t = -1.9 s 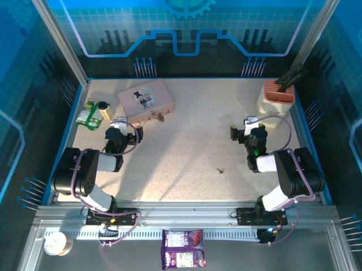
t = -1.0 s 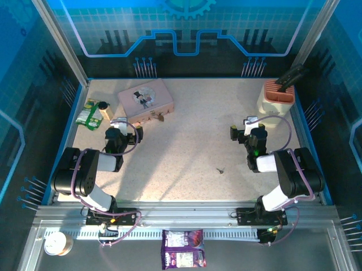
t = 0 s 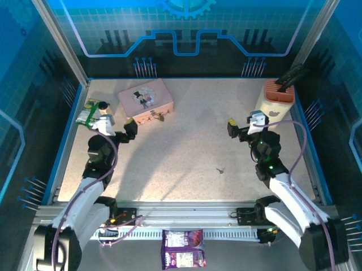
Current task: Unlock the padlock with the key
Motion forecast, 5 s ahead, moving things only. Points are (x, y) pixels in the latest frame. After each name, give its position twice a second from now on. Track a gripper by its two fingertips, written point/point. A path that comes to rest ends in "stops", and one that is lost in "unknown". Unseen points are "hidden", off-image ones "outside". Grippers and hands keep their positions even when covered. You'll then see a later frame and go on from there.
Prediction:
robot's left gripper: (112, 120)/(131, 118) (108, 138)/(122, 126) (138, 151)/(154, 144) (145, 156)/(161, 150) (148, 155)/(163, 149) (151, 157)/(166, 151) (151, 157)/(167, 151) (152, 155)/(167, 150) stops
robot's right gripper: (232, 119)/(254, 114) (250, 126)/(269, 131) (216, 155)/(236, 157) (215, 168)/(232, 173) (216, 172)/(226, 174) (217, 172)/(224, 174) (220, 173)/(224, 174) (222, 173)/(223, 173) (220, 168)/(227, 170) stops

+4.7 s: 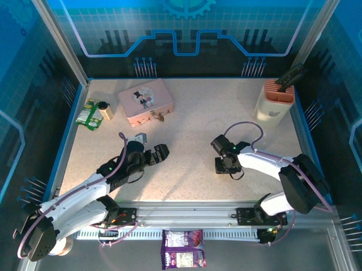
small metal key: hidden hidden hidden (217, 166) (215, 156) (207, 154) (206, 153) (206, 153) (205, 149) (206, 141) (206, 149)
robot's left gripper: (151, 154)/(166, 149) (151, 154)/(166, 149) (152, 154)/(167, 149) (165, 155)/(181, 151) (186, 153)/(197, 150) (200, 154)/(207, 151) (202, 153)/(206, 151) (206, 153)/(207, 152) (202, 146)/(202, 146) (206, 140)/(206, 141) (207, 149)/(207, 149)
robot's right gripper: (220, 170)/(227, 169) (221, 169)/(224, 169) (221, 167)/(222, 167) (219, 164)/(219, 164) (217, 156)/(217, 156) (208, 154)/(208, 154) (210, 153)/(210, 153) (210, 154)/(210, 154) (214, 149)/(218, 153) (216, 148)/(220, 148) (208, 151)/(209, 149)

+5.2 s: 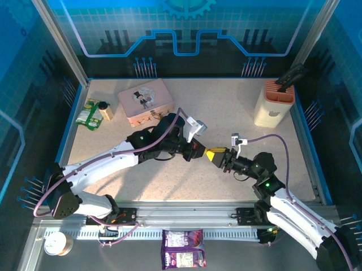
small metal key: (206, 150) (209, 149) (213, 149) (220, 154) (222, 157) (221, 159) (220, 161) stops
brass padlock: (159, 117) (159, 117) (159, 117) (159, 117) hidden hidden hidden hidden (165, 117) (174, 124) (195, 146)
pink tin box with cartoon lid: (146, 102) (146, 102) (146, 102) (146, 102) (146, 102) (146, 102) (146, 102) (145, 101) (147, 100) (156, 106) (184, 123)
robot's left gripper: (206, 150)/(206, 150) (205, 152)/(206, 152) (191, 141)/(201, 146) (155, 127)/(169, 124) (150, 129)/(164, 123) (155, 127)/(165, 119) (155, 122)/(160, 115) (155, 116)/(157, 115) (158, 114)/(159, 113) (171, 121)/(172, 121) (192, 142)/(193, 142)
robot's right gripper: (208, 152)/(209, 150) (209, 152)/(209, 152) (216, 148)/(216, 148) (224, 156)/(224, 156) (225, 158)/(225, 158) (223, 160)/(224, 160) (222, 162)/(223, 162) (221, 163)/(222, 163) (223, 165)/(223, 164) stops

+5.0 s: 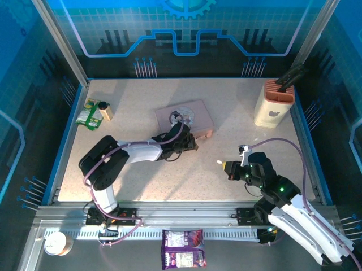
small metal key: (221, 163) (220, 163) (219, 164) (218, 165) (217, 165) (217, 165) (219, 167) (222, 166) (216, 165) (212, 166) (208, 165)
brass padlock: (195, 146) (194, 152) (193, 158) (192, 161) hidden hidden hidden (193, 163) (184, 152) (189, 155) (193, 153)
pink tin box with cartoon lid: (184, 123) (186, 128) (187, 133) (188, 136) (188, 136) (188, 136) (188, 136) (187, 135) (181, 126) (184, 128) (184, 126)
robot's left gripper: (192, 142)/(193, 142) (191, 158)/(192, 158) (177, 161)/(186, 162) (183, 168)/(193, 166) (189, 162)/(197, 159) (192, 159)/(195, 158) (194, 158)/(195, 158) (192, 158)/(193, 158) (182, 146)/(183, 145) (191, 152)/(192, 152) (194, 149)/(195, 148)
robot's right gripper: (224, 164)/(225, 164) (223, 165)/(223, 166) (223, 165)/(223, 165) (220, 166)/(221, 166) (220, 166)/(220, 166) (220, 166)/(220, 166) (222, 168)/(222, 168) (224, 167)/(224, 167) (218, 166)/(218, 167) (214, 168)/(214, 168) (211, 166)/(211, 166)

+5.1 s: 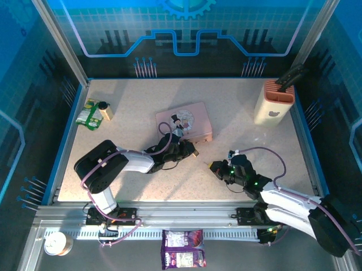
small metal key: (207, 164) (205, 161) (203, 157) stops
robot's right gripper: (210, 166)/(210, 166) (206, 160)/(206, 160) (204, 158)/(204, 158) stops

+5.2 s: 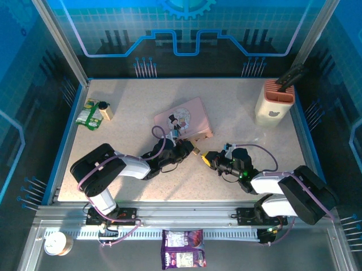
small metal key: (201, 155) (200, 155) (200, 155) (200, 157) (196, 159) (191, 159) (188, 161) (186, 163) hidden hidden hidden
brass padlock: (195, 150) (195, 151) (196, 152) (196, 153) (192, 155) (187, 155) (184, 156) stops
pink tin box with cartoon lid: (183, 123) (184, 124) (185, 124) (185, 126) (184, 128) (181, 130) (179, 132) stops
robot's left gripper: (194, 146)/(195, 145) (195, 147)/(195, 146) (196, 148)/(196, 148) (197, 150)/(197, 150) (191, 150)/(191, 150) (185, 150)/(185, 150) (183, 152)/(184, 152) stops
robot's right gripper: (203, 156)/(203, 156) (202, 156)/(202, 156) (202, 156)/(202, 156) (203, 153)/(206, 159) (208, 159)/(215, 158) (193, 168)/(200, 161) (189, 167)/(194, 160) (186, 164)/(190, 159) stops

